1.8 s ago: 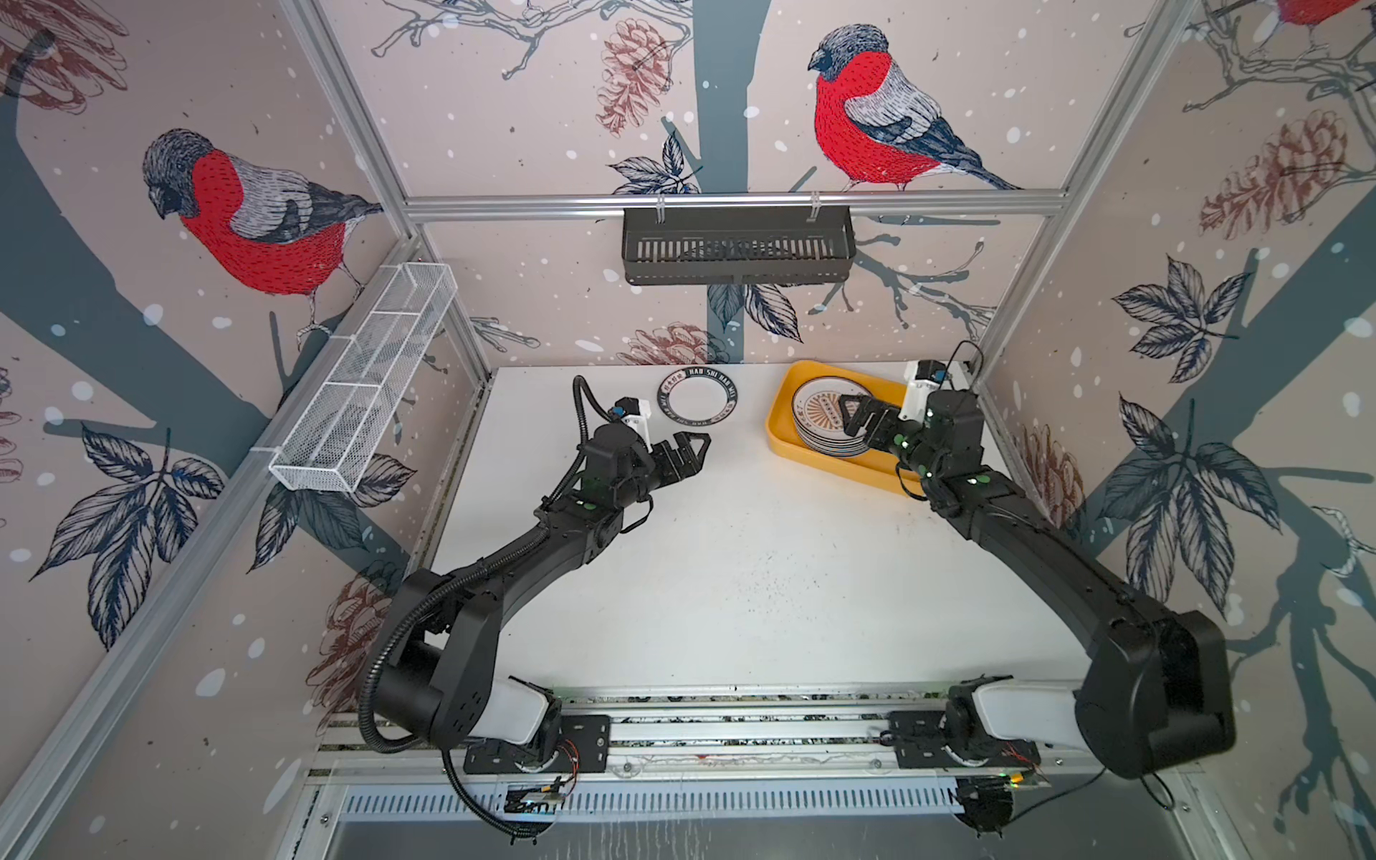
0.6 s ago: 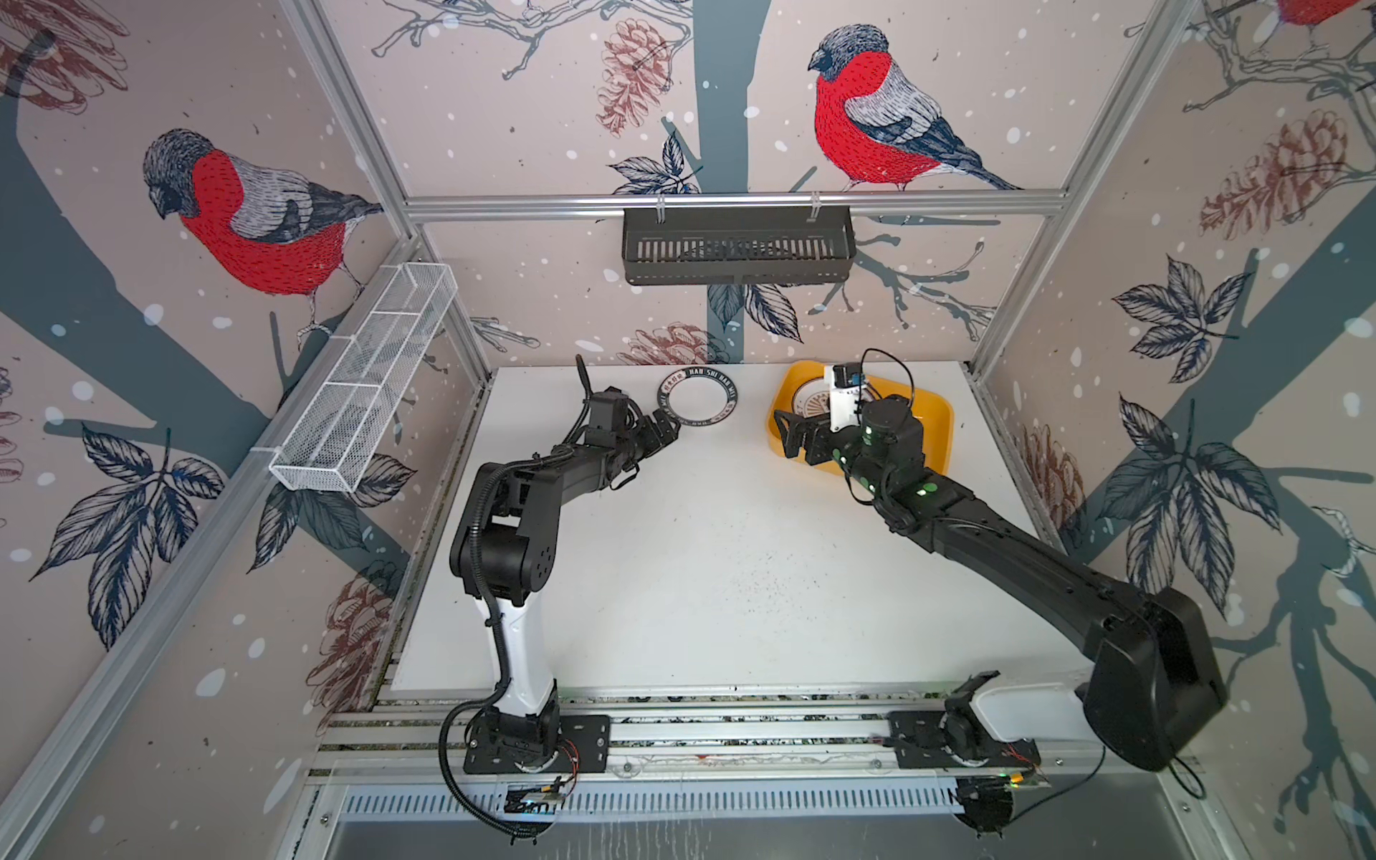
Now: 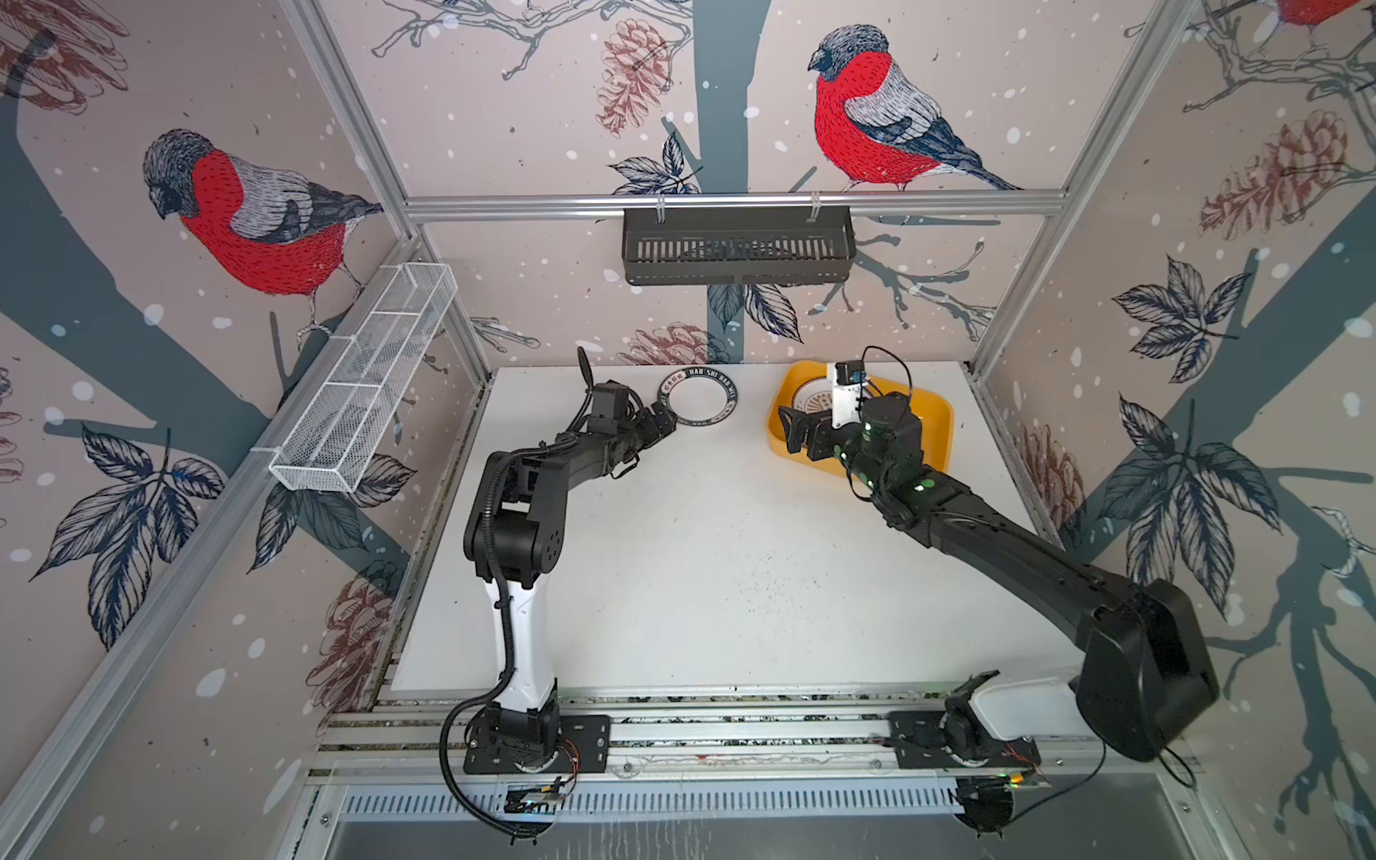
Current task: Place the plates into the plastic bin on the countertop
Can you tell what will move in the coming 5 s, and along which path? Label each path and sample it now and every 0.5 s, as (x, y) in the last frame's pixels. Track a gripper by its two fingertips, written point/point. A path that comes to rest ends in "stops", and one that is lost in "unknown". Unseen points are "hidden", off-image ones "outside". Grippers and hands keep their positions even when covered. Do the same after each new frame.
white plate with dark green lettered rim: (697, 396) (697, 396) (697, 396) (697, 396) (699, 396) (705, 402) (701, 409) (697, 416) (708, 422) (740, 433) (753, 438)
robot's left gripper: (645, 438)/(676, 416) (646, 431)/(676, 411) (648, 415)/(676, 395) (656, 406)/(676, 392) (665, 408)/(670, 404) (670, 409)/(671, 408) (668, 414)/(669, 413) (660, 418)/(661, 417) (669, 421)/(670, 420) (696, 426)/(698, 425) (706, 431)/(707, 429)
robot's right gripper: (780, 409)/(828, 399) (790, 401)/(838, 395) (795, 398)/(842, 394) (799, 395)/(845, 393) (801, 394)/(847, 393) (801, 397)/(846, 396) (798, 396)/(841, 396) (800, 396)/(842, 397) (822, 390)/(863, 395) (836, 404)/(867, 415) (813, 417)/(832, 423)

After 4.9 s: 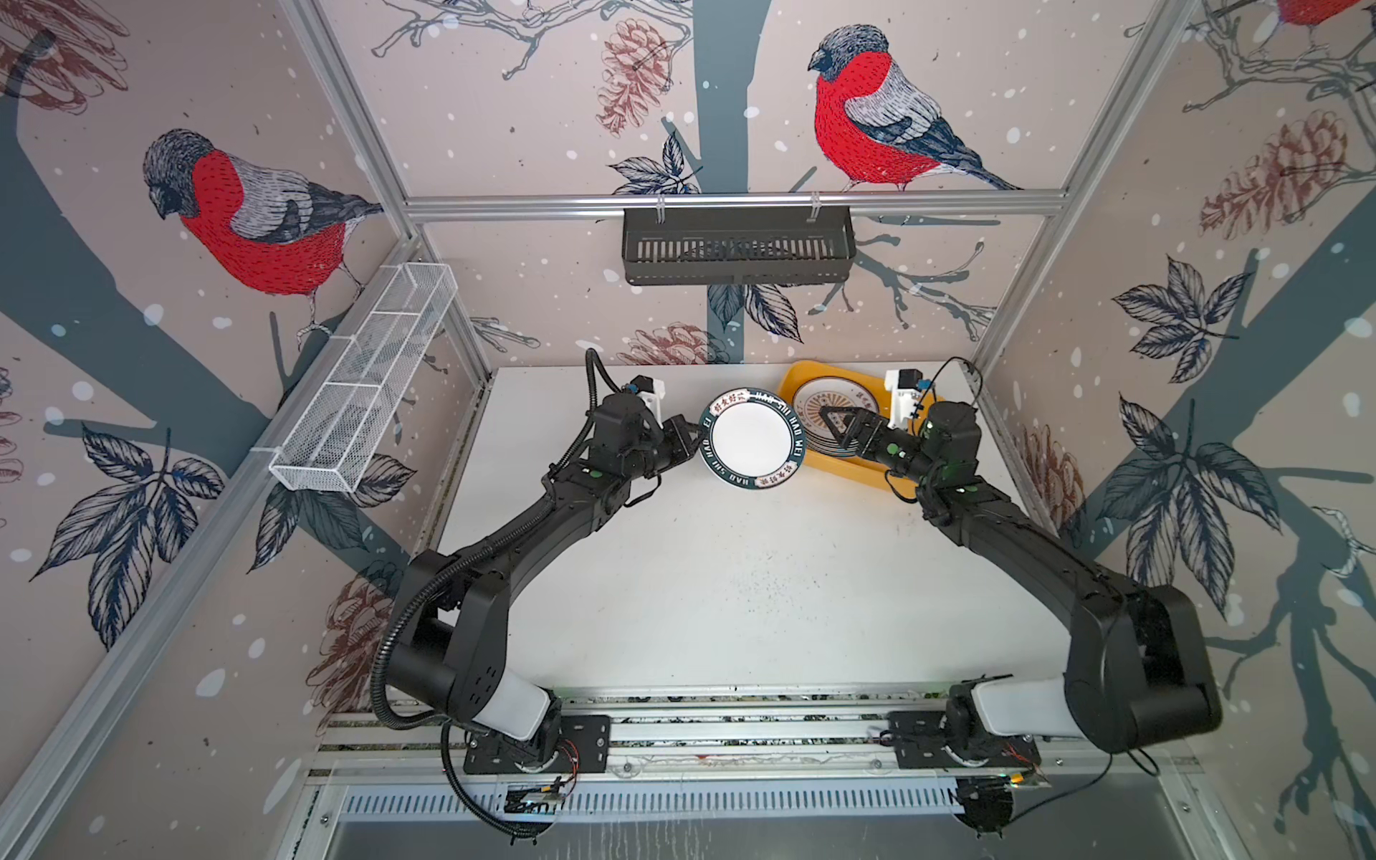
white plate with dark green lettered rim: (753, 439) (754, 434) (755, 430) (755, 427) (757, 424) (767, 427) (788, 425) (821, 417) (841, 408) stops
robot's left gripper: (705, 431)/(707, 430) (707, 427)/(709, 426) (708, 423)/(710, 422) (709, 418)/(710, 417) (709, 413)/(711, 412) (701, 416)/(718, 408) (683, 419)/(711, 408) (701, 439)/(737, 435) (737, 453)/(772, 461) stops
robot's right gripper: (821, 412)/(842, 419) (805, 427)/(814, 430) (806, 428)/(806, 428) (806, 426)/(806, 426) (803, 428)/(806, 429) (810, 426)/(811, 426) (834, 424)/(834, 424) (865, 419)/(865, 419) (891, 411)/(891, 412) (887, 411)/(887, 412) (879, 411)/(879, 411)

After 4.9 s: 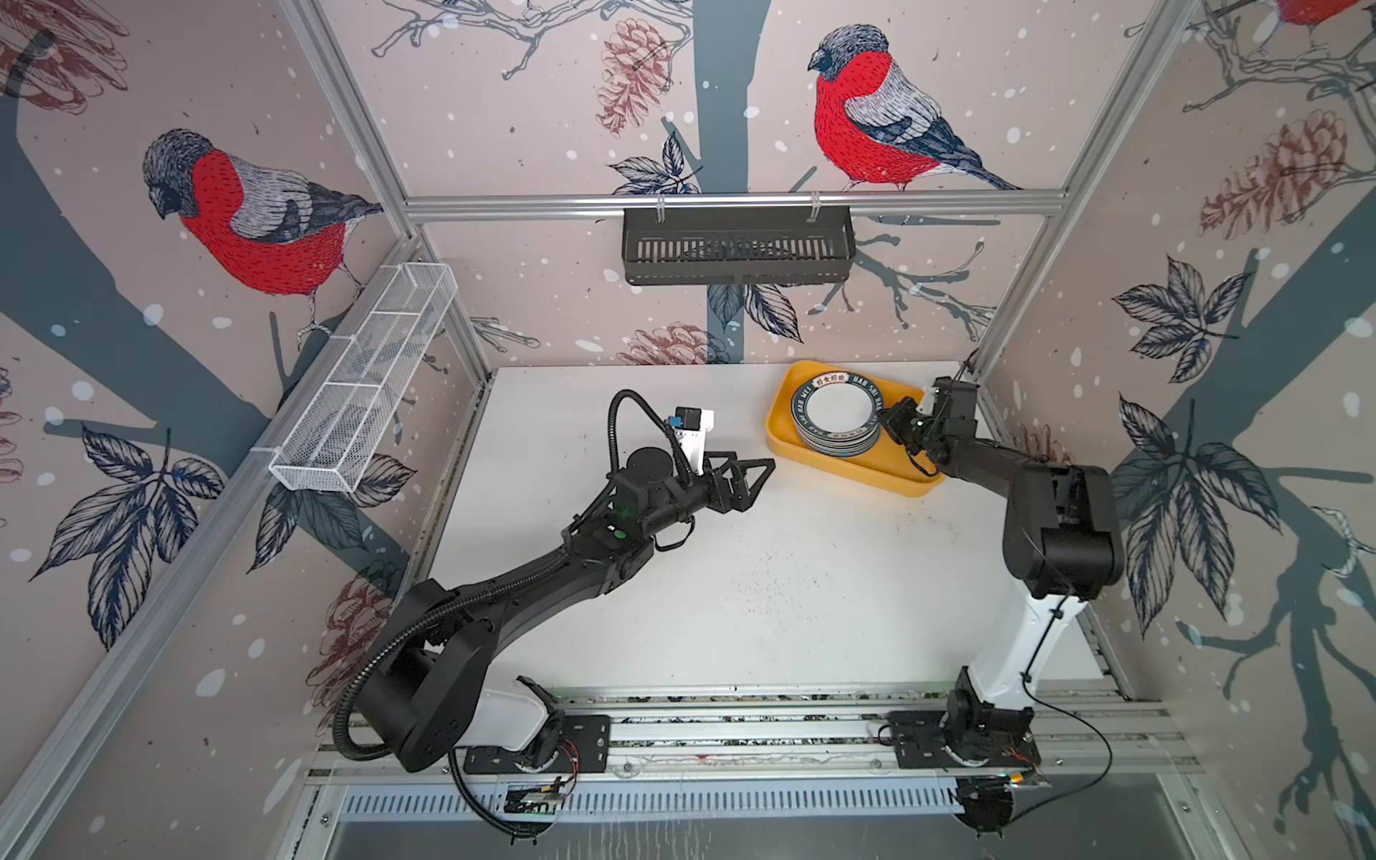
robot's left gripper: (738, 455)/(773, 463) (738, 453)/(774, 462) (735, 454)/(771, 462) (718, 446)/(758, 455) (673, 433)/(718, 442) (628, 422)/(680, 426) (521, 472)/(575, 457) (498, 512)/(553, 496) (514, 502)/(566, 490) (517, 491)/(569, 480) (520, 487)/(571, 476)
robot's right gripper: (881, 411)/(882, 412) (875, 410)/(877, 412) (874, 411)/(879, 417) (881, 402)/(891, 413) (884, 392)/(917, 418) (925, 419)/(967, 447) (971, 469)/(1018, 505) (956, 470)/(1009, 496) (939, 470)/(994, 487) (934, 472)/(989, 487) (912, 465)/(965, 473)

